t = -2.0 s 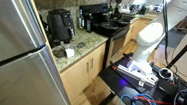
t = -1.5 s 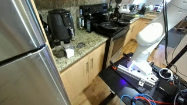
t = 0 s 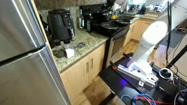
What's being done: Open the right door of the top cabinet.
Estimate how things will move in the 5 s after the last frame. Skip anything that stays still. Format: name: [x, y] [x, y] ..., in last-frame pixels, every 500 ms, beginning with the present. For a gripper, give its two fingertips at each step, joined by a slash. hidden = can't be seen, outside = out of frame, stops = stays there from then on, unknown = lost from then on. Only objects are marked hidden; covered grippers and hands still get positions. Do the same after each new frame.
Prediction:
gripper: [105, 9]/[101, 11] outside/[99, 1] outside outside outside outside outside outside outside outside outside

